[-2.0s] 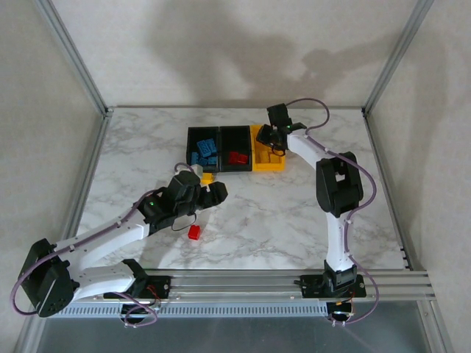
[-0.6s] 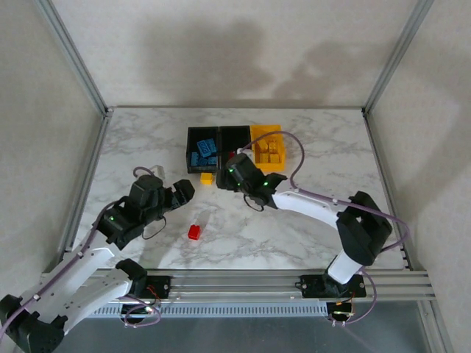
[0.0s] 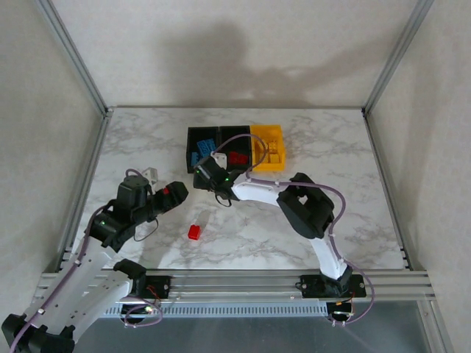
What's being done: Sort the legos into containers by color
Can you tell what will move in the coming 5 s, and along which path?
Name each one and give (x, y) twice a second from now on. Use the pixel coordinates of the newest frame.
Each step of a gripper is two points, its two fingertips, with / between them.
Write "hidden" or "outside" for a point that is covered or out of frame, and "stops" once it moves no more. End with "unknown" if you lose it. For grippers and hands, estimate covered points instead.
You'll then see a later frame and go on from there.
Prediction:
robot's left gripper: (167, 198)/(184, 188) (167, 199)/(184, 189) (170, 200)/(186, 190) (189, 203)/(206, 194) (204, 199)/(221, 192) (204, 198)/(221, 190) (203, 198)/(221, 190) (194, 197)/(214, 189) (186, 212)/(205, 206) (186, 229)/(205, 227) (196, 230)/(204, 229)
robot's right gripper: (200, 178)/(219, 180) (201, 179)/(215, 180) (217, 186)/(227, 187) (245, 164)/(255, 166) (264, 134)/(273, 139) (261, 137)/(270, 142) (260, 135)/(272, 142) (265, 133)/(277, 141) (259, 180)/(270, 180) (261, 200)/(271, 199) (261, 202)/(271, 202)

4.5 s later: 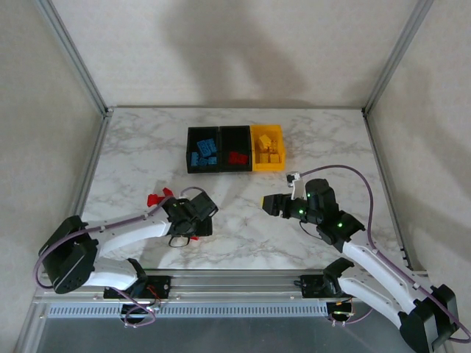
red lego brick: (194, 232) hidden hidden hidden hidden hidden hidden (235, 141) stops
robot's left gripper: (186, 229)/(205, 227) (196, 230)/(204, 230) (217, 204)/(224, 204) (234, 167)/(241, 167) (236, 147)/(243, 147) (233, 147)/(240, 147) (230, 148)/(242, 147) (213, 150)/(229, 148) (165, 183)/(183, 178) (156, 192)/(170, 185) (161, 194)/(172, 189)
robot's right gripper: (261, 200)/(271, 199) (261, 202)/(271, 202) (261, 204)/(270, 204) (262, 204)/(271, 204) (264, 203)/(273, 204) (265, 203)/(275, 205) (266, 204)/(276, 205) (264, 203)/(274, 204) (241, 211)/(251, 209) (232, 211)/(243, 209) (233, 210)/(244, 208)

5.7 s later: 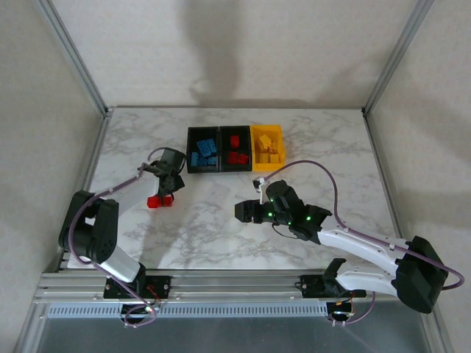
robot's left gripper: (167, 186)/(170, 185) (185, 175)/(188, 174) (219, 165)/(223, 164) (234, 152)/(238, 151) (236, 147)/(239, 147) (233, 144)/(239, 143) (229, 145)/(239, 144) (195, 157)/(212, 154) (158, 195)/(177, 183) (155, 210)/(173, 193) (156, 210)/(171, 195)
robot's right gripper: (235, 209)/(246, 207) (243, 198)/(255, 198) (255, 195)/(266, 196) (261, 198)/(272, 199) (263, 198)/(275, 200) (264, 198)/(276, 200) (264, 198)/(275, 200) (256, 200)/(268, 201) (241, 206)/(253, 205) (235, 206)/(247, 205) (236, 206)/(248, 204)

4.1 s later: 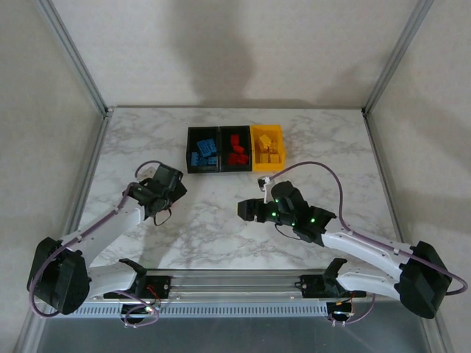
red lego brick: hidden hidden hidden (214, 248) (236, 262) (249, 271) (249, 271) (247, 272) hidden hidden hidden
robot's left gripper: (155, 202)/(176, 187) (155, 212)/(172, 195) (156, 209)/(170, 194) (161, 202)/(168, 196) (163, 199)/(174, 189) (175, 197)/(192, 188) (174, 204)/(192, 196) (173, 205)/(191, 198) (175, 202)/(193, 194) (181, 192)/(197, 183) (180, 193)/(197, 184)
robot's right gripper: (237, 207)/(249, 205) (235, 206)/(248, 204) (236, 206)/(248, 204) (237, 205)/(249, 204) (239, 205)/(251, 204) (243, 216)/(258, 215) (237, 263)/(254, 256) (241, 268)/(249, 265) (239, 214)/(247, 213) (239, 155)/(247, 155) (229, 138)/(237, 139)

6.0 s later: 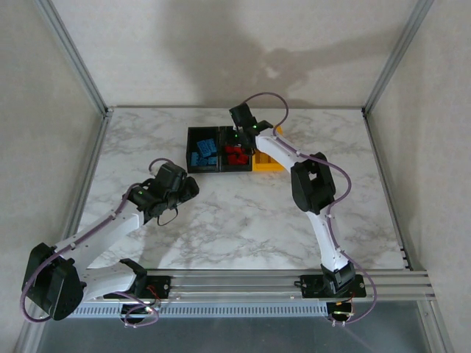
red lego brick: hidden hidden (156, 197) (156, 197) hidden hidden hidden hidden (236, 153) stops
robot's left gripper: (174, 195)/(192, 186) (156, 192)/(174, 182) (147, 198)/(168, 185) (148, 200)/(160, 193) (150, 194)/(157, 190) (173, 170)/(181, 166) (214, 156)/(222, 154) (233, 145)/(241, 143) (224, 147)/(244, 143) (161, 157)/(188, 148) (105, 185)/(129, 171)
robot's right gripper: (225, 140)/(235, 141) (223, 149)/(235, 148) (219, 200)/(232, 194) (221, 201)/(233, 195) (221, 201)/(233, 196) (234, 195)/(248, 191) (258, 190)/(274, 191) (264, 191)/(279, 193) (267, 188)/(287, 191) (306, 159)/(334, 167) (319, 175)/(345, 181)

